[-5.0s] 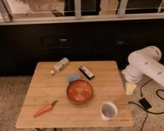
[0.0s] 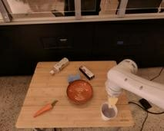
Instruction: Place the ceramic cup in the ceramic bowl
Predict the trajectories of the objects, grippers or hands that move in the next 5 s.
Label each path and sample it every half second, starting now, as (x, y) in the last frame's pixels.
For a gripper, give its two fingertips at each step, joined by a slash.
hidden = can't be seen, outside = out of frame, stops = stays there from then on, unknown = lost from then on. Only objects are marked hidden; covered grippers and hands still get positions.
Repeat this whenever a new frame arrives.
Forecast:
white ceramic cup: (109, 111) (109, 111) (109, 111) (109, 111) (109, 112) (109, 111) (109, 109) (108, 107) (108, 106) (108, 104) (107, 102)
robot's right gripper: (109, 108)/(104, 88) (108, 108)/(104, 88) (108, 107)/(104, 88) (107, 106)/(104, 87) (107, 107)/(104, 88) (108, 109)/(105, 89) (108, 112)/(103, 92) (106, 113)/(102, 98) (105, 107)/(105, 104) (103, 103)/(103, 101) (102, 104)/(100, 94)

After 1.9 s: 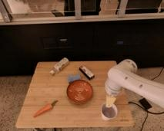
white ceramic cup: (109, 112) (109, 112) (109, 110) (108, 108) (108, 106) (108, 104) (107, 102) (105, 101) (103, 99) (101, 98) (98, 97)
robot's right gripper: (106, 107)/(104, 88) (107, 108)/(104, 89) (108, 111)/(104, 92) (106, 114)/(102, 97) (105, 109)/(104, 103) (104, 104)/(104, 103) (103, 105)/(101, 96) (97, 96)/(97, 92) (91, 91)/(90, 87) (86, 89)/(85, 85) (83, 89)/(82, 85)

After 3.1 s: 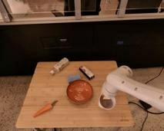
white ceramic cup: (107, 102) (105, 100) (102, 99) (100, 98) (98, 96) (95, 95) (93, 94) (91, 92) (88, 91) (86, 90) (84, 88)
robot's right gripper: (102, 104)/(100, 94) (97, 95)/(96, 91) (90, 90)/(89, 86) (86, 89)/(85, 85) (83, 89)/(81, 85) (82, 89)/(81, 85) (82, 88)/(80, 85) (81, 88)/(79, 84) (80, 88)/(79, 84) stops

